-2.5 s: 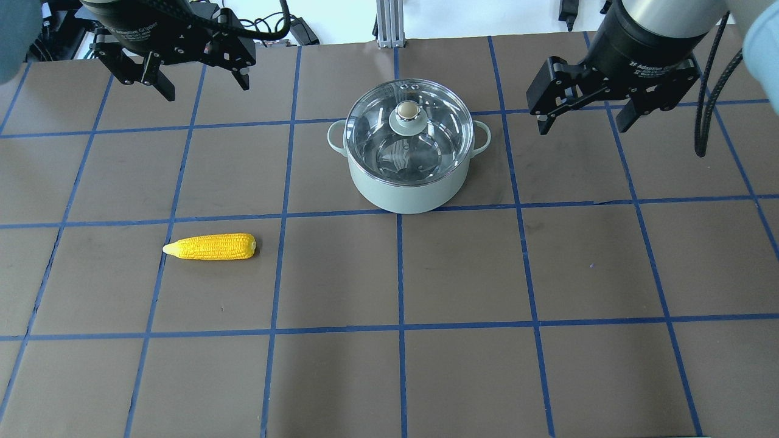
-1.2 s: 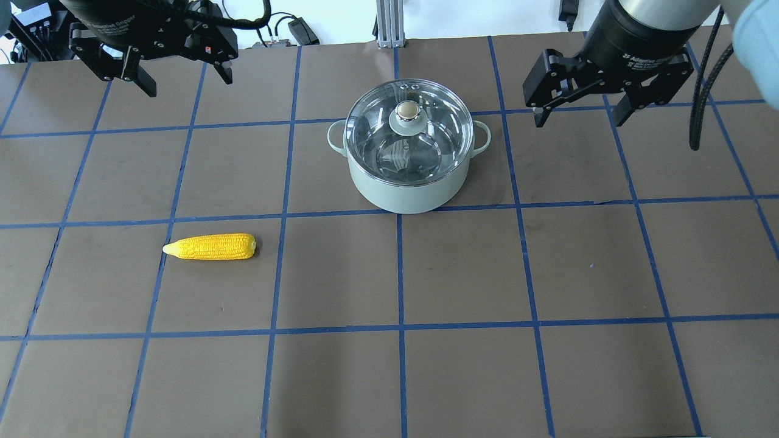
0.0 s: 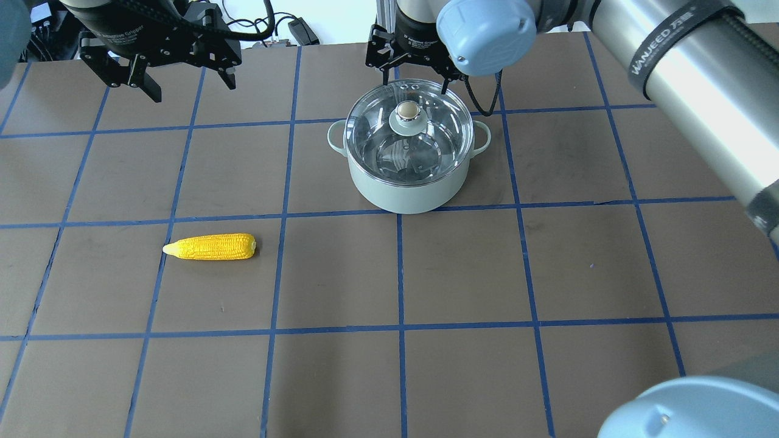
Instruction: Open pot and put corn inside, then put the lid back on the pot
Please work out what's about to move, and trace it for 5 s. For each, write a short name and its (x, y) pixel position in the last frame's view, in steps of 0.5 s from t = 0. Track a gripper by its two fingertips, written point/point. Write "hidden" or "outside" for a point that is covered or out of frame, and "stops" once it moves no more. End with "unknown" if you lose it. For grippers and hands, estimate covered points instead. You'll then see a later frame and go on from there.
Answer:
glass pot lid: (409, 131) (409, 131) (409, 131) (409, 131) (409, 131) (411, 125) (451, 109) (515, 123) (534, 136) (537, 140) (540, 143)
robot's left gripper: (162, 95)/(230, 83) (165, 106)/(232, 94) (164, 107)/(230, 94) (152, 111)/(216, 92) (151, 134)/(210, 106) (147, 137)/(203, 103) (152, 162)/(196, 120) (172, 209)/(203, 164) (177, 234)/(199, 190) (190, 253)/(206, 211) (203, 260)/(217, 221)
robot's right gripper: (397, 76)/(450, 84) (388, 94)/(437, 99) (389, 102)/(437, 107) (394, 105)/(434, 109) (399, 108)/(428, 111) (401, 102)/(427, 104) (434, 76)/(463, 78) (501, 86)/(536, 88) (526, 109)/(563, 110) stops

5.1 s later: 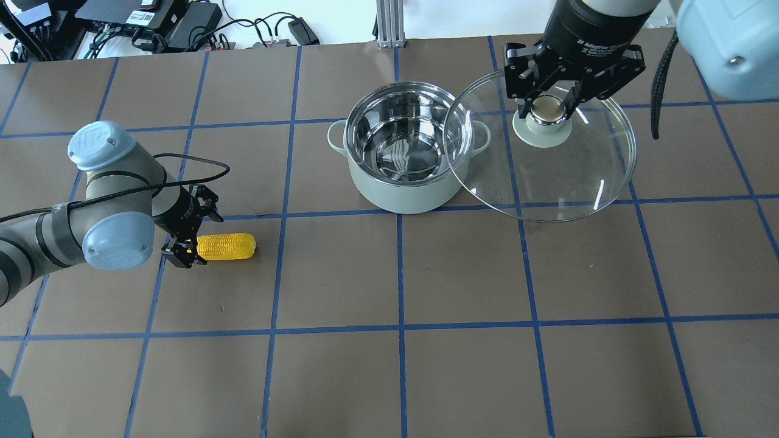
yellow corn cob: (212, 247) (213, 246) (217, 241) (209, 232) (213, 211) (277, 186) (334, 161) (358, 132) (382, 102) (400, 113) (406, 111)
robot's left gripper: (204, 260)/(219, 222) (216, 263)/(229, 226) (231, 251)/(237, 232) (225, 247)/(231, 231) (223, 217)/(227, 200) (297, 200)/(298, 182) (368, 156)/(369, 138) (387, 120)/(391, 101) (396, 112)/(400, 93) (416, 124)/(419, 106) (421, 118)/(424, 101)

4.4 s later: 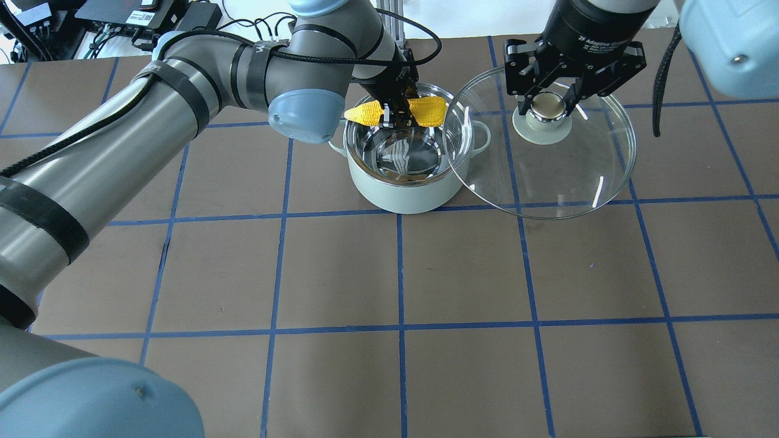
glass pot lid: (539, 141) (539, 141) (542, 140) (542, 139) (542, 138) (542, 137) (541, 135) (532, 127) (477, 108) (405, 120) (406, 123)
yellow corn cob: (398, 113) (405, 113) (409, 108) (409, 127) (412, 152) stops
robot's left gripper: (411, 122)/(415, 104) (420, 122)/(423, 104) (422, 116)/(425, 99) (417, 134)/(424, 103) (414, 138)/(424, 93) (392, 133)/(418, 91) (280, 115)/(322, 83) (166, 104)/(226, 88) (143, 101)/(211, 91) stops
robot's right gripper: (527, 107)/(564, 108) (527, 107)/(564, 108) (528, 106)/(565, 107) (528, 106)/(565, 107) (528, 105)/(565, 106) (528, 102)/(566, 103) (528, 101)/(565, 102) (524, 94)/(561, 95) (471, 71)/(503, 72) (385, 98)/(412, 100) (392, 98)/(418, 100)

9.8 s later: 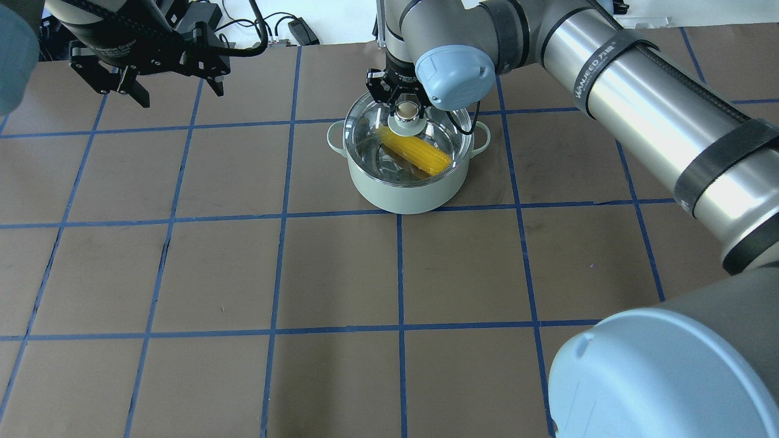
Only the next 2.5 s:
robot's left gripper: (151, 101)/(218, 90) (152, 103)/(219, 92) (152, 104)/(219, 93) (153, 104)/(219, 93) (154, 104)/(220, 93) (170, 105)/(234, 91)
robot's right gripper: (399, 108)/(424, 110) (399, 108)/(424, 111) (396, 107)/(431, 109) (442, 93)/(497, 94) (528, 118)/(595, 115) (538, 124)/(607, 122)

